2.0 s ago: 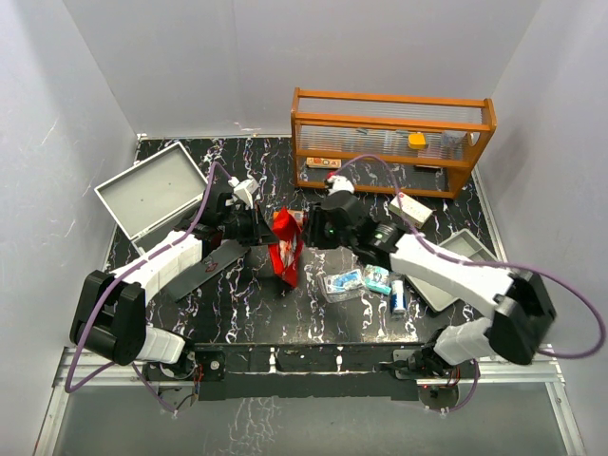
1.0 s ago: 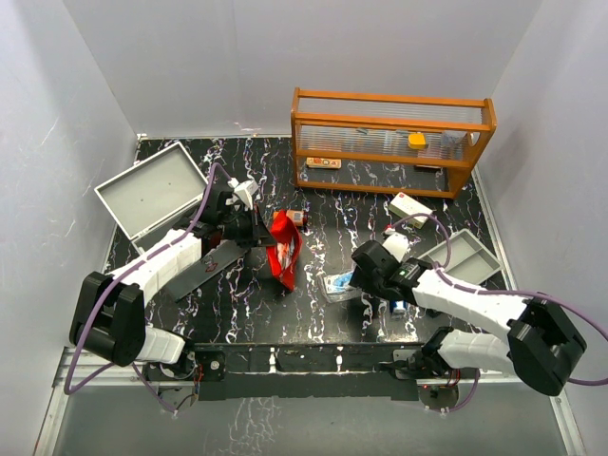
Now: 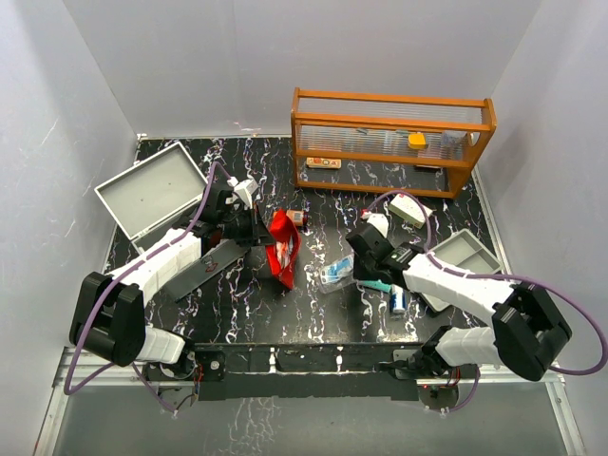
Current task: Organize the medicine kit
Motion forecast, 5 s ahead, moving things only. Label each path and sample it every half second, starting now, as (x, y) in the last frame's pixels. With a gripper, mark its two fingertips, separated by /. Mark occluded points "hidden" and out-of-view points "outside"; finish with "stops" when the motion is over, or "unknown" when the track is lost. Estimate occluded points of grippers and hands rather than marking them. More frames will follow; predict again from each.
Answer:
clear bag of blue wipes: (338, 273) (336, 266) (333, 264) (333, 263) (333, 263) (329, 271) (329, 274) (329, 273) (330, 269) (305, 242) (293, 245)
robot's right gripper: (357, 271)/(359, 271) (341, 236)/(354, 234) (333, 256)/(350, 260) (325, 252)/(346, 256) (322, 250)/(347, 254) (319, 262)/(340, 259) (318, 261)/(341, 261) (324, 267)/(337, 268) (326, 265)/(334, 265) (305, 235)/(313, 236) (279, 232)/(285, 233)

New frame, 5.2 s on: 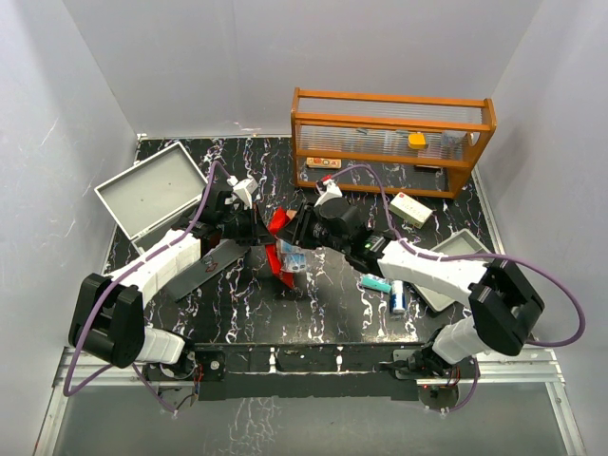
robot's right gripper: (278, 232)/(285, 233) (294, 235)/(319, 238) (296, 251)/(320, 256) (292, 249)/(299, 251) (295, 241)/(297, 241) (289, 225)/(291, 225) (296, 226)/(299, 226) (290, 238)/(292, 237) (295, 248)/(297, 248) (289, 247)/(291, 246) (281, 247)/(290, 245)

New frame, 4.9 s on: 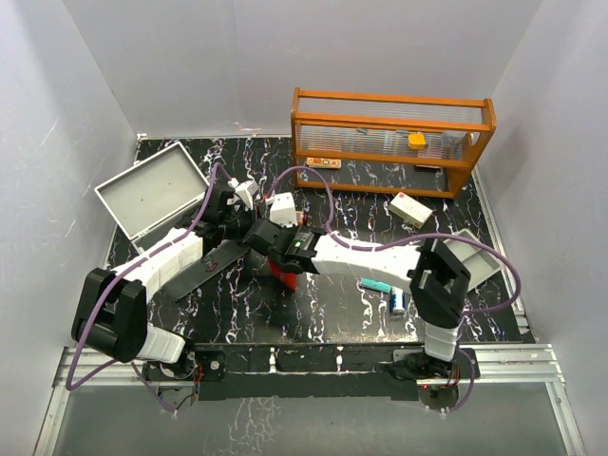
robot's right gripper: (281, 248)/(290, 246) (282, 250)/(288, 250) (284, 244)/(295, 243) (289, 251)/(295, 251) (283, 258)/(285, 257) (283, 254)/(290, 253) (288, 242)/(299, 242) (288, 245)/(296, 244) (283, 244)/(286, 244) (290, 239)/(294, 239) (290, 238)/(294, 237)

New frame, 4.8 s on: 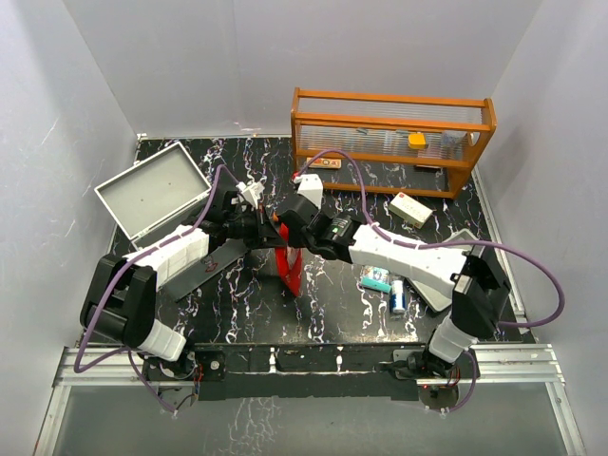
robot's right gripper: (292, 233)/(295, 233) (288, 248)/(292, 247) (291, 267)/(294, 266) (291, 251)/(298, 250) (293, 262)/(296, 262) (291, 271)/(294, 270) (292, 246)/(303, 245) (351, 249)/(372, 252) (370, 269)/(392, 273) (361, 277)/(380, 278) (354, 279)/(368, 278)

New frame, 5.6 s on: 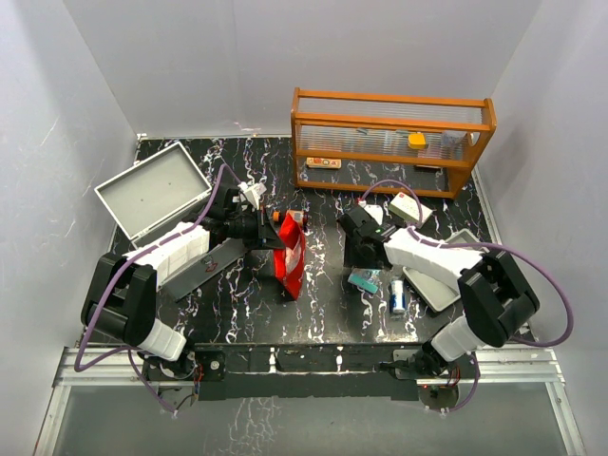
teal packet: (365, 277) (360, 275) (355, 272) (332, 252) (296, 238) (291, 238) (296, 246) (298, 252) (298, 251) (297, 253) hidden
robot's right gripper: (351, 265)/(366, 266) (353, 269)/(365, 271) (352, 269)/(358, 270) (323, 239)/(329, 240) (286, 233)/(290, 234) (284, 231)/(288, 232) (293, 242)/(298, 243) (295, 246)/(300, 247) (289, 235)/(305, 237) (294, 248)/(305, 247) (294, 249)/(301, 248)

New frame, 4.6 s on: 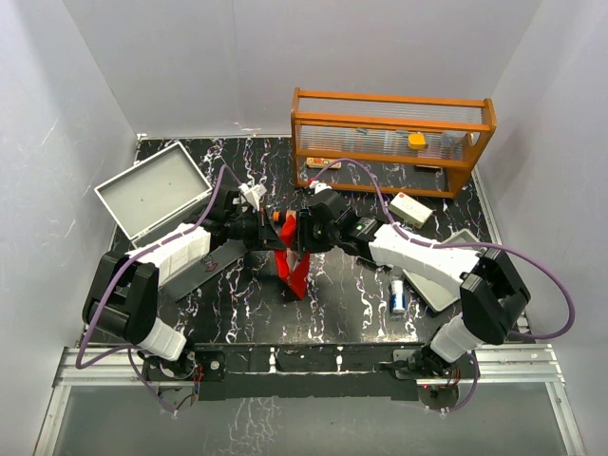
red first aid pouch: (294, 257) (294, 257) (295, 257) (293, 252) (294, 237) (295, 242) (298, 258) (298, 270) (298, 279) (299, 285) (299, 286)
robot's left gripper: (285, 247)/(286, 247) (285, 247)/(286, 247) (285, 247)/(286, 247) (285, 245)/(286, 245) (286, 222)/(286, 222) (285, 225)/(286, 226) (296, 250)/(296, 250) (293, 264)/(294, 264) (296, 268)/(296, 268) stops
robot's right gripper: (292, 247)/(303, 246) (296, 249)/(302, 249) (296, 249)/(304, 248) (329, 234)/(343, 236) (354, 247)/(369, 249) (340, 244)/(357, 236) (330, 250)/(347, 233) (329, 250)/(339, 234) (318, 254)/(325, 240) (314, 259)/(317, 249) (315, 256)/(317, 253)

